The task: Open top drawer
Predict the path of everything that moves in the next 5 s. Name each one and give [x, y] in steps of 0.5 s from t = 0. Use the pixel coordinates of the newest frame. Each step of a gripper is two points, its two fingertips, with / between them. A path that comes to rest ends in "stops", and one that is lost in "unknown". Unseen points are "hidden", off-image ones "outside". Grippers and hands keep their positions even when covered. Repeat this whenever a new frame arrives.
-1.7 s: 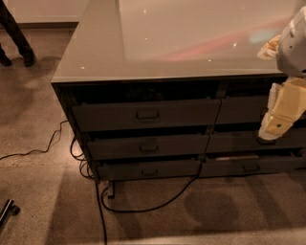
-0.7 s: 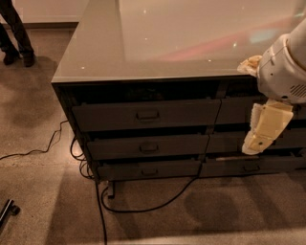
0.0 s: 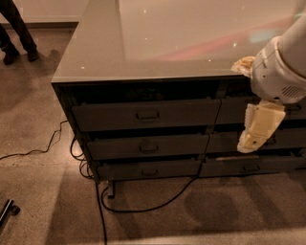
robot gripper: [233, 69]/[244, 150] [211, 65]/[227, 137] [189, 62]/[209, 124] [188, 63]/[208, 124] [188, 64]/[207, 123] [181, 76]/[199, 130] [174, 88]/[193, 137] [171, 91]/[188, 138] [170, 93]/[183, 139] [169, 93]/[180, 138] [168, 93]/[178, 137]

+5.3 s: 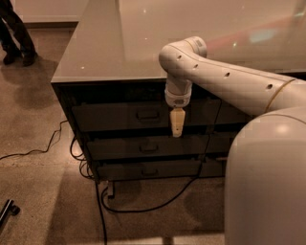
grey drawer with metal handle: [147, 108] [147, 108] [147, 108] [147, 109] [147, 111] [147, 114] [147, 118] stops
green chip bag: [145, 90] [145, 90] [145, 90] [145, 91] [146, 94] [146, 97] [147, 101] stops
robot gripper: [168, 93]/[177, 136] [166, 95]/[174, 136] [165, 97]/[174, 136] [169, 107]/[175, 131] [174, 118]/[176, 122] [175, 116]/[176, 119] [175, 119]/[177, 122] [175, 118]/[177, 123] [174, 114]/[177, 126] [172, 108]/[178, 130] [168, 96]/[178, 137]

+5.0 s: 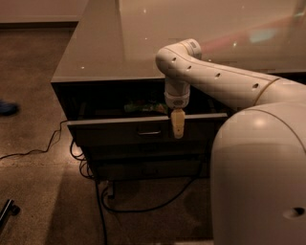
grey drawer with metal handle: [147, 118] [147, 118] [148, 119] [148, 126] [149, 135] stops
green chip bag: [147, 101] [147, 101] [147, 102] [148, 111] [149, 122] stops
robot gripper: [168, 96]/[178, 137] [172, 104]/[183, 147] [175, 113]/[186, 153] [183, 129]/[189, 151] [188, 139]/[193, 155] [182, 120]/[193, 165] [182, 119]/[194, 165] [188, 120]/[200, 166] [193, 122]/[206, 169] [192, 126]/[209, 174] [192, 127]/[209, 177]

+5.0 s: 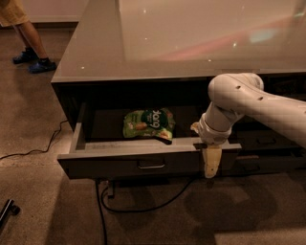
grey drawer with metal handle: [149, 136] [150, 138] [150, 144] [151, 152] [152, 157] stops
green chip bag: [149, 123] [150, 126] [150, 135] [151, 145] [152, 153] stops
robot gripper: [192, 127]/[209, 177] [192, 141]/[206, 184] [194, 156]/[204, 185] [196, 167]/[206, 189] [197, 170]/[215, 205] [194, 154]/[218, 208] [195, 150]/[219, 208] [196, 148]/[219, 203] [198, 151]/[215, 194] [199, 154]/[210, 185] [202, 166]/[206, 173]

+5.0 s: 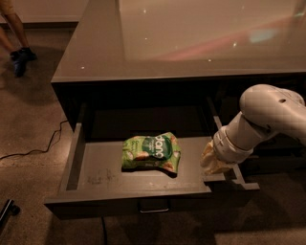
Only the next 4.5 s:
grey drawer with metal handle: [152, 157] [152, 157] [152, 157] [152, 159] [152, 160] [152, 161] [152, 163] [152, 163] [152, 163] [153, 178]
green chip bag: [152, 153] [152, 153] [152, 153] [152, 154] [152, 156] [152, 157] [152, 159] [152, 159] [152, 159] [153, 179]
robot gripper: [202, 166]/[206, 173] [202, 166]/[205, 171] [201, 167]/[204, 172] [193, 175]/[197, 180] [191, 179]/[194, 184] [192, 181]/[196, 186] [196, 183]/[199, 189] [196, 182]/[199, 189] [195, 180]/[199, 189] [192, 162]/[212, 209]

